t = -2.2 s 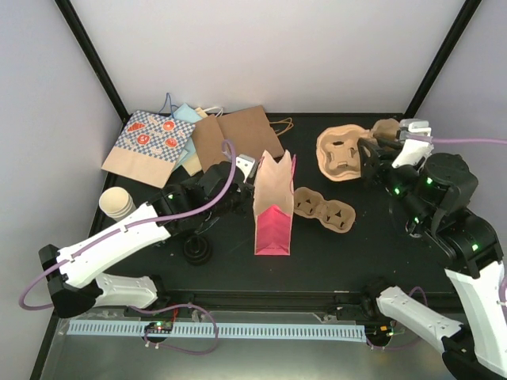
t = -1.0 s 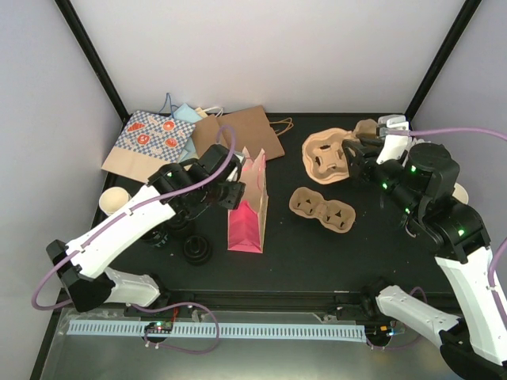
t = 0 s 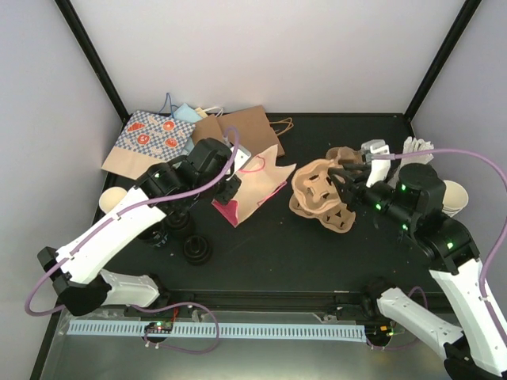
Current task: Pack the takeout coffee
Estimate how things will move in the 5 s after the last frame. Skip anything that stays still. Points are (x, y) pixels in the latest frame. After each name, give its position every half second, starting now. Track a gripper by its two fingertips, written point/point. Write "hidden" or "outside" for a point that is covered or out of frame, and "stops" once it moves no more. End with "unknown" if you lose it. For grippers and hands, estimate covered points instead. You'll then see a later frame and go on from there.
pink and tan paper bag: (252, 186) (255, 184) (258, 191) (261, 193) (265, 194) (266, 199) (266, 206) (266, 210) (266, 212) (267, 210) (266, 207)
brown pulp cup carrier: (325, 181) (319, 192) (308, 183) (303, 188) (298, 196) (301, 216) (299, 233) (302, 232) (302, 227) (298, 217) (298, 216)
robot's left gripper: (233, 177)/(234, 177) (233, 176)/(233, 177) (239, 181)/(239, 182) (243, 183)/(243, 183) (247, 183)/(247, 183) (249, 184)/(250, 184) (244, 189)/(244, 189) (253, 203)/(253, 203) (254, 206)/(254, 206) (252, 194)/(253, 194) (254, 190)/(254, 191)
robot's right gripper: (329, 171)/(339, 167) (327, 179)/(333, 173) (318, 169)/(320, 163) (311, 172)/(310, 166) (304, 181)/(302, 177) (305, 202)/(304, 198) (301, 223)/(302, 221) (306, 226)/(307, 224) (307, 207)/(309, 204) (304, 203)/(304, 200) (306, 203)/(305, 200)

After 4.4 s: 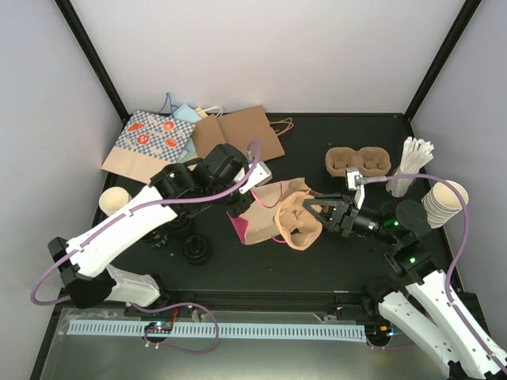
brown pulp cup carrier: (298, 217) (298, 216) (297, 218) (294, 219) (291, 208) (296, 203) (299, 199) (290, 202) (284, 209) (272, 210) (271, 211)
robot's right gripper: (304, 203)/(304, 200) (306, 204)/(305, 201) (300, 203)/(299, 200) (299, 207)/(299, 204) (297, 192)/(297, 192) (302, 191)/(301, 191) (306, 184)/(305, 185) (298, 189)/(299, 189) (292, 195)/(295, 194) (279, 195)/(283, 193) (273, 201)/(278, 198)

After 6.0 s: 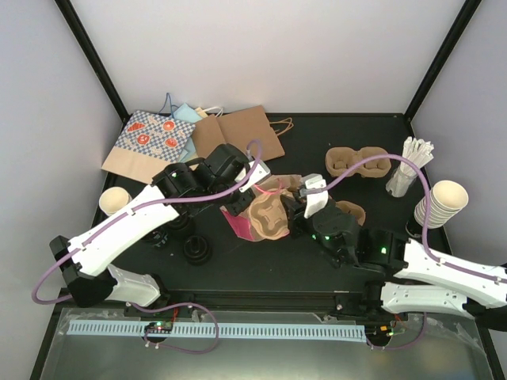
brown pulp cup carrier: (271, 213) (271, 210) (272, 204) (274, 202) (274, 200) (271, 195) stops
robot's left gripper: (250, 193)/(251, 194) (250, 195)/(250, 195) (253, 198)/(253, 198) (256, 200)/(256, 201) (258, 204)/(261, 207) (236, 192)/(251, 206) (238, 202)/(247, 216) (262, 208)/(267, 225) (242, 184)/(255, 199) (238, 185)/(249, 197) (248, 185)/(256, 191)
robot's right gripper: (282, 197)/(290, 194) (284, 195)/(292, 193) (287, 186)/(294, 184) (292, 185)/(299, 182) (285, 184)/(292, 182) (280, 182)/(287, 181) (274, 176)/(280, 174) (274, 175)/(280, 174) (275, 175)/(281, 174) stops

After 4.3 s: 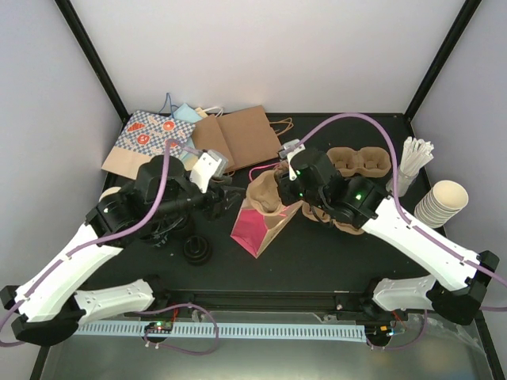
robot's left gripper: (231, 181)/(244, 192) (244, 183)/(253, 190) (250, 186)/(256, 190) (251, 186)/(252, 186) (252, 186)/(252, 186) (251, 186)/(252, 186) (250, 186)/(250, 186) stops
robot's right gripper: (277, 177)/(283, 175) (277, 178)/(284, 175) (277, 178)/(283, 175) (274, 181)/(284, 176) (289, 181)/(310, 171) (304, 200)/(324, 182) (297, 198)/(307, 181) (293, 199)/(297, 186) (298, 193)/(298, 193) (299, 203)/(304, 194) (290, 201)/(293, 191)

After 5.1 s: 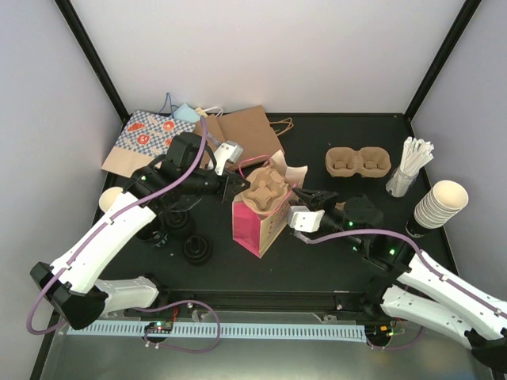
brown pulp cup carrier: (265, 190) (265, 189) (265, 188) (265, 188) (267, 187) (268, 189) (266, 190) (263, 193) (258, 191) (256, 197) (261, 217)
robot's left gripper: (248, 184)/(248, 185) (247, 184)/(248, 185) (246, 183)/(246, 184) (245, 184)/(246, 184) (246, 184)/(247, 185) (248, 185)/(249, 185) (248, 186)/(248, 186) (245, 190)/(246, 190) (240, 185)/(240, 185) (217, 188)/(217, 189) (219, 215)/(219, 216)
robot's right gripper: (291, 200)/(294, 190) (288, 195)/(289, 191) (297, 192)/(297, 192) (314, 192)/(314, 192) (325, 195)/(340, 188) (319, 192)/(343, 174) (278, 170)/(305, 153) (268, 176)/(289, 167) (271, 174)/(290, 164) (296, 163)/(316, 147) (331, 184)/(354, 174)

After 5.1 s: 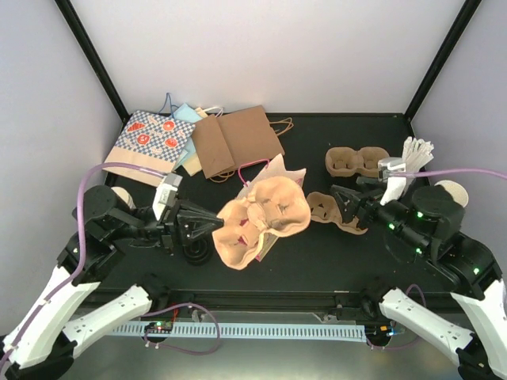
pink and tan paper bag: (267, 207) (267, 207) (267, 207) (267, 207) (267, 206) (266, 205) (263, 202) (261, 200) (258, 198) (256, 197) (252, 193)
brown pulp cup carrier: (261, 220) (286, 236) (288, 237) (276, 237) (267, 237) (263, 233) (262, 230) (262, 228) stops
robot's left gripper: (224, 219)/(223, 220) (257, 220)/(257, 221) (265, 233)/(266, 234) (261, 227)/(262, 228) (251, 227)/(251, 228) (246, 226)/(246, 227) (245, 225)/(246, 226) (247, 223)/(247, 224) (248, 223)/(248, 224) (248, 221)/(249, 224) (247, 214)/(253, 226)
robot's right gripper: (332, 187)/(357, 180) (335, 207)/(363, 204) (334, 219)/(354, 213) (310, 233)/(325, 228) (288, 243)/(301, 235) (270, 235)/(287, 229) (261, 236)/(278, 230) (258, 231)/(273, 226) (258, 228)/(270, 224) (259, 227)/(269, 224) (261, 226)/(268, 224)

